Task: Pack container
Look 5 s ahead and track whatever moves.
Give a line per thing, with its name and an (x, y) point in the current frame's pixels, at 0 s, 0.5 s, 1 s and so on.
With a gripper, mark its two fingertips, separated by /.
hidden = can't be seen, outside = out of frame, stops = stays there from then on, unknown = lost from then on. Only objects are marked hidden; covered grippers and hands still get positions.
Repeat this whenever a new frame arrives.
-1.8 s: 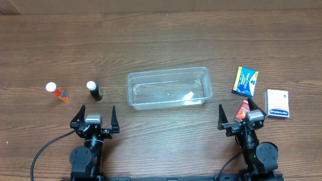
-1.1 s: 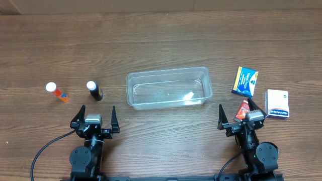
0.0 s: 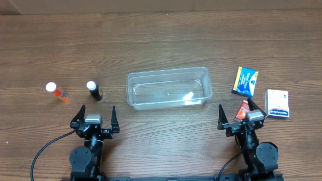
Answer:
dark bottle with white cap: (95, 91) (95, 91) (95, 91) (95, 91) (95, 91) (97, 90) (111, 87) (125, 84) (136, 83) (136, 87) (134, 86)
robot's left gripper: (85, 106)/(113, 107) (79, 104)/(109, 104) (80, 92)/(110, 92) (67, 84)/(95, 78) (82, 88)/(99, 83) (89, 88)/(97, 85) (92, 87)/(99, 85) (128, 76)/(135, 76) (134, 77)/(141, 76) (130, 83)/(146, 81) (115, 77)/(142, 73)
robot's right gripper: (220, 105)/(247, 100) (224, 100)/(250, 97) (223, 81)/(252, 81) (240, 79)/(267, 85) (239, 79)/(265, 86) stops

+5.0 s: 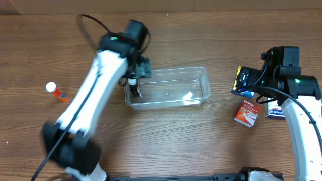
orange tube with white cap: (57, 93) (57, 93) (57, 93) (57, 93) (63, 83) hidden (133, 95) stops
robot's left gripper: (115, 77)/(142, 73) (31, 91)/(57, 70) (41, 97)/(64, 81) (55, 97)/(65, 91) (57, 93)/(62, 89) (108, 84)/(115, 83) (129, 97)/(135, 96) (128, 98)/(139, 97) (127, 88)/(140, 87) (70, 72)/(101, 59) (65, 76)/(96, 63)
robot's right gripper: (238, 79)/(264, 86) (238, 79)/(264, 86) (238, 79)/(264, 86) (238, 79)/(264, 86) (238, 79)/(264, 86) (238, 79)/(264, 86) (238, 79)/(264, 86) (238, 79)/(264, 86) (238, 79)/(264, 86) (253, 56)/(282, 65) (238, 69)/(262, 75)

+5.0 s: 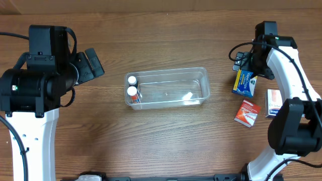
blue and yellow VapoDrops box: (245, 82) (245, 82) (245, 82) (244, 81) (202, 75) (188, 86) (188, 89) stops
white Hansaplast box: (277, 104) (277, 104) (277, 104) (277, 104) (277, 104) (277, 104) (277, 104) (277, 101) (274, 86) (271, 71) (230, 68)
robot's right gripper: (238, 69)/(262, 75) (234, 75)/(258, 81) (232, 82)/(254, 87) (235, 83)/(251, 87) (190, 72)/(209, 70) (181, 85)/(199, 83) (198, 52)/(226, 55) (274, 89)/(300, 100) (265, 96)/(289, 103) (265, 98)/(281, 103) (202, 57)/(220, 56)

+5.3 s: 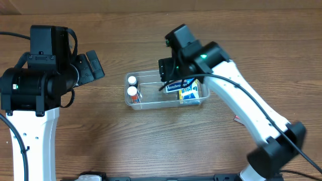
white Hansaplast box: (177, 76) (171, 84) (165, 90) stops
red Panadol box: (248, 113) (248, 113) (248, 113) (248, 113) (248, 113) (244, 110) (204, 79) (188, 84) (185, 85) stops
robot's left gripper: (65, 77)/(97, 65) (65, 77)/(97, 65) (65, 78)/(97, 65) (65, 78)/(97, 65) (65, 78)/(97, 65) (65, 78)/(97, 65) (65, 78)/(97, 65) (65, 78)/(97, 66) (65, 77)/(97, 65) (81, 63)/(110, 60) (64, 100)/(100, 99)
robot's right gripper: (163, 72)/(181, 70) (159, 84)/(176, 82) (163, 82)/(187, 80) (252, 81)/(276, 97) (242, 104)/(264, 116) (241, 110)/(256, 118) (207, 60)/(225, 62) (180, 85)/(196, 83) (176, 65)/(201, 62) (233, 27)/(261, 33) (254, 79)/(284, 87)

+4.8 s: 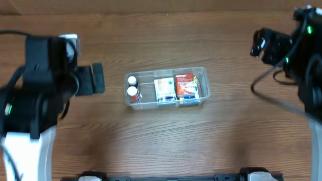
robot's left gripper: (66, 76)/(101, 73) (65, 133)/(100, 132) (66, 137)/(100, 135) (66, 137)/(100, 135) (66, 137)/(100, 135) (71, 128)/(103, 126) (86, 105)/(113, 104) (92, 106)/(118, 107) (86, 107)/(113, 106) stops
robot's right gripper: (255, 37)/(288, 46) (248, 109)/(277, 117) (248, 111)/(277, 118) (229, 100)/(257, 96) (225, 104)/(253, 99) stops

